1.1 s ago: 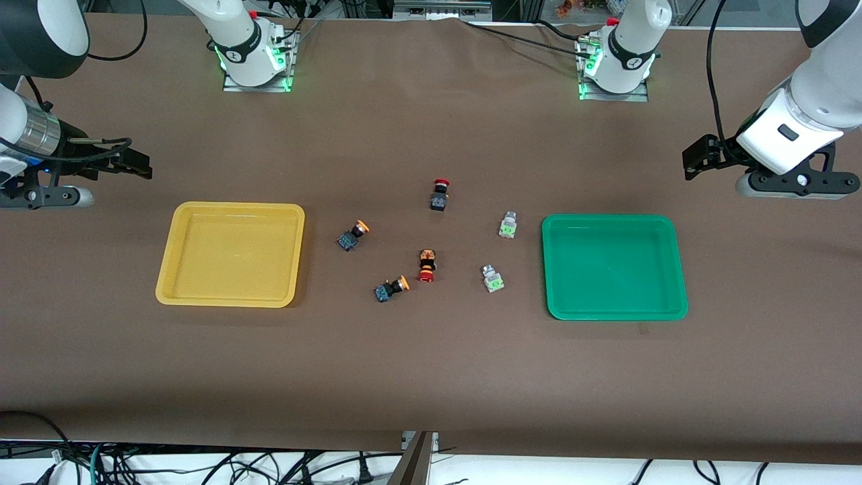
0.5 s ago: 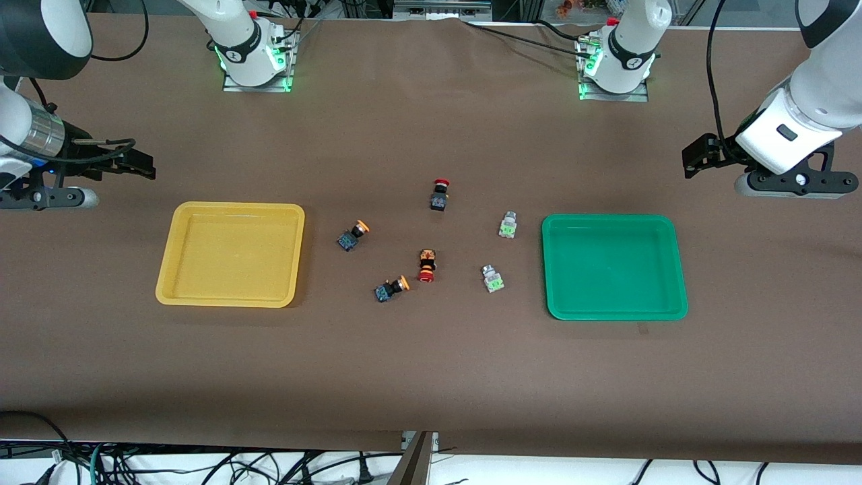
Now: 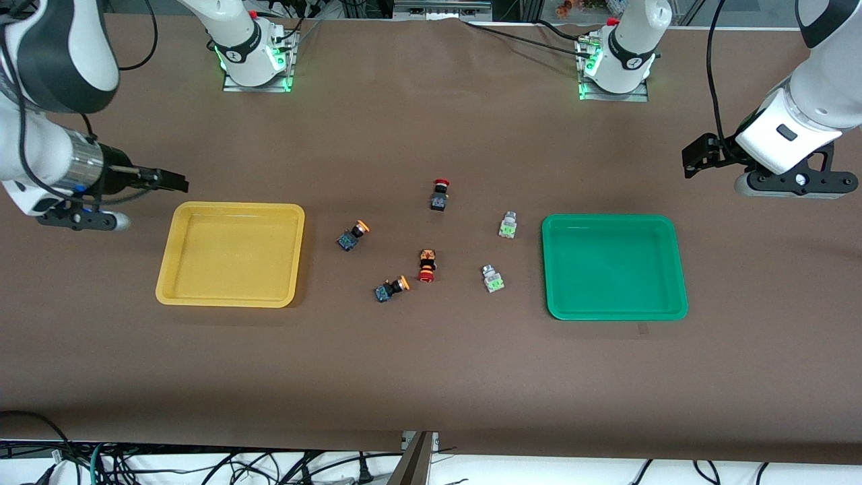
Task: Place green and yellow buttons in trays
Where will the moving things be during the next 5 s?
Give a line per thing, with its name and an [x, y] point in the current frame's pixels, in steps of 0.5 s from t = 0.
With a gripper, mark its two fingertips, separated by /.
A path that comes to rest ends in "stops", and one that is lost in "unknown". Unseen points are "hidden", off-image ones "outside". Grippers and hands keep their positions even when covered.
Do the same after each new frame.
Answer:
yellow-capped black button: [353, 236] [353, 236] [353, 236] [350, 237] [335, 245] hidden hidden hidden [232, 244] stops
green and white button: [508, 225] [508, 225] [508, 225] [508, 225] hidden hidden hidden hidden hidden hidden [606, 275]
robot's left gripper: [688, 172]/[743, 174] [683, 172]/[738, 174] [590, 212]/[636, 220] [507, 245]/[546, 247] [491, 234]/[525, 238] [486, 226]/[518, 230] [501, 232]/[516, 234] [588, 250]/[604, 256] [598, 272]/[615, 280] [556, 269]/[595, 284] [476, 273]/[513, 280]
robot's right gripper: [144, 184]/[187, 189] [245, 205]/[281, 219] [320, 221]/[347, 242] [342, 228]/[363, 252] [333, 244]/[342, 256] [242, 241]/[255, 252] [215, 237]/[235, 248] [239, 246]/[269, 269] [340, 261]/[360, 291] [372, 277]/[386, 306] [380, 281]/[394, 308]

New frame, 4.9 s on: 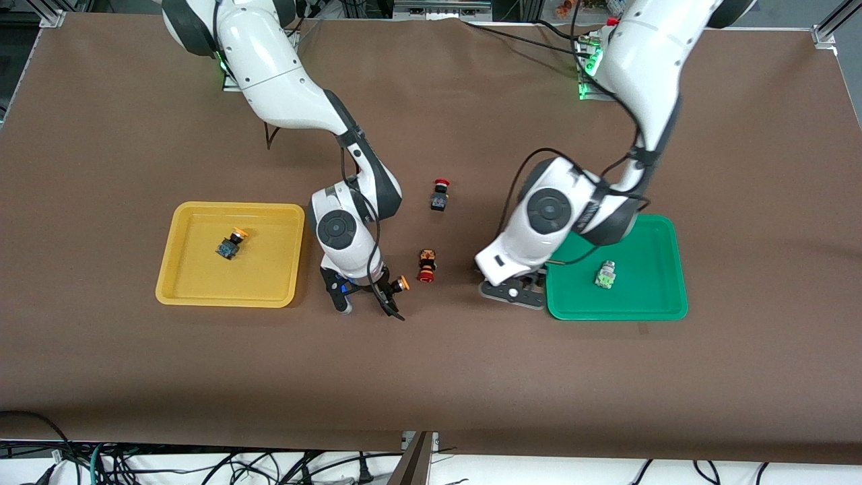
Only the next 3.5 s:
yellow-capped black button: [391, 288] [378, 284] [327, 267] [300, 254] [273, 242] stops
robot's left gripper: [485, 274]/[523, 283] [472, 283]/[506, 286] [491, 287]/[507, 287] [546, 280]/[563, 282] [628, 284]/[644, 291] [633, 278]/[656, 289] [652, 244]/[695, 261] [690, 208]/[742, 216]
robot's right gripper: [379, 279]/[393, 308] [364, 287]/[372, 300] [307, 267]/[318, 279] [258, 239]/[273, 247] [233, 242]/[269, 258] [124, 211]/[170, 218] [111, 190]/[156, 190] [105, 194]/[150, 194]

